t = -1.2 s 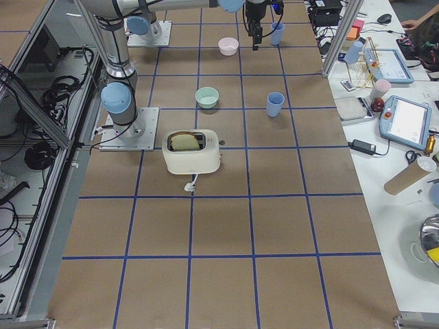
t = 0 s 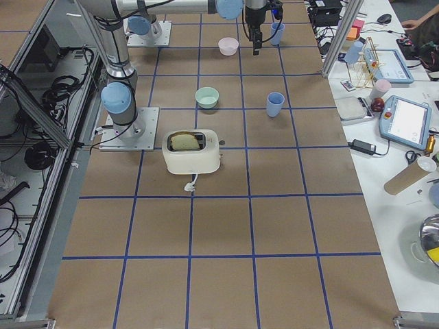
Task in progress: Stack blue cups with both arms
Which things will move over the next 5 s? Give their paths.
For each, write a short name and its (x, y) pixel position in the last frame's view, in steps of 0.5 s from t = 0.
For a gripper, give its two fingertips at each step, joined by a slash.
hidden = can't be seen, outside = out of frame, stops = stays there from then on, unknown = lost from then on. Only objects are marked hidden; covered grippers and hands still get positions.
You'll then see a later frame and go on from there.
blue cup: (277, 34) (277, 34) (277, 34) (277, 34) (277, 35) (273, 43) (265, 56) (259, 66) stops
left gripper: (256, 55)/(255, 49) (256, 56)/(255, 49) (256, 56)/(255, 49) (256, 56)/(255, 50) (255, 56)/(255, 50) (255, 57)/(254, 51) (255, 59)/(254, 53) (254, 61)/(254, 55) (254, 61)/(254, 54) (261, 71)/(260, 64) (267, 81)/(267, 73)
right gripper: outside outside (274, 28)/(274, 24) (276, 30)/(276, 27) (277, 33)/(277, 29) (274, 41)/(274, 37) (267, 53)/(267, 49) (261, 63)/(261, 59) outside outside outside

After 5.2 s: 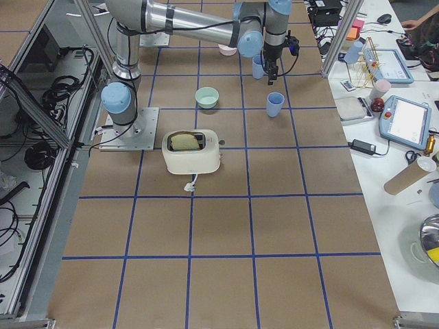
blue cup: (275, 104) (275, 104) (275, 104) (277, 97) (271, 73) (265, 50) (263, 55) (261, 60) stops
left gripper: (270, 85)/(270, 77) (274, 99)/(273, 91) (277, 111)/(277, 104) (279, 99)/(278, 95) (273, 74)/(272, 71) (267, 50)/(266, 47) (265, 53)/(264, 50) (262, 56)/(262, 53) (258, 57)/(258, 52) (254, 58)/(254, 52) (252, 56)/(252, 50)

